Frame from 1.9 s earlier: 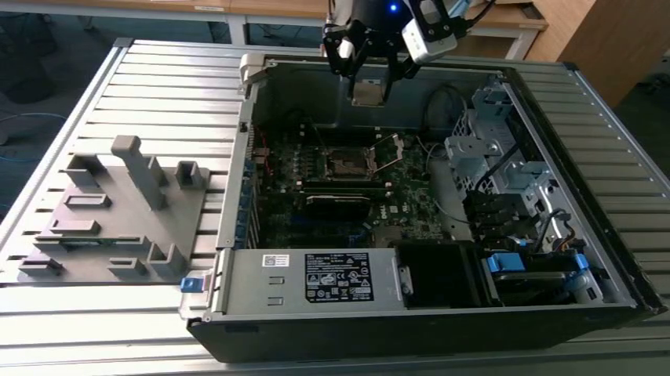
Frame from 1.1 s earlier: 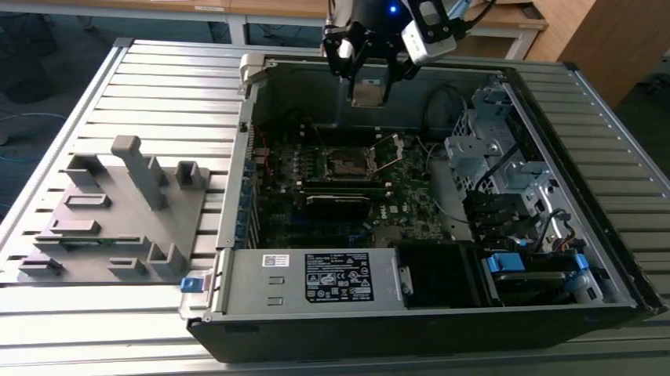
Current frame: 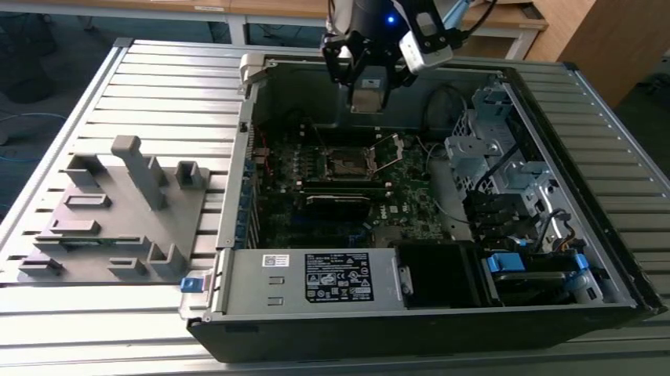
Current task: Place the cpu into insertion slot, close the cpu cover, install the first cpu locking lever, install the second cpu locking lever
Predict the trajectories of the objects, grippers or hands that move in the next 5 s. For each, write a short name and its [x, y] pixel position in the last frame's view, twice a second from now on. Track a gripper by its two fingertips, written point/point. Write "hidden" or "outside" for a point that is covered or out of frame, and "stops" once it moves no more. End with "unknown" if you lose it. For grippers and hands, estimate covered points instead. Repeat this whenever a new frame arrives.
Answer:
silver square CPU: [366, 101] [366, 104] [365, 107] [363, 110] [363, 111] [362, 113] [362, 114] [361, 116] stops
gripper: [381, 104]/[351, 103] [380, 107]/[351, 106] [379, 110]/[350, 109] [378, 112]/[350, 111] [377, 114]/[348, 113] [376, 116]/[347, 115] [376, 117]/[347, 117] stops

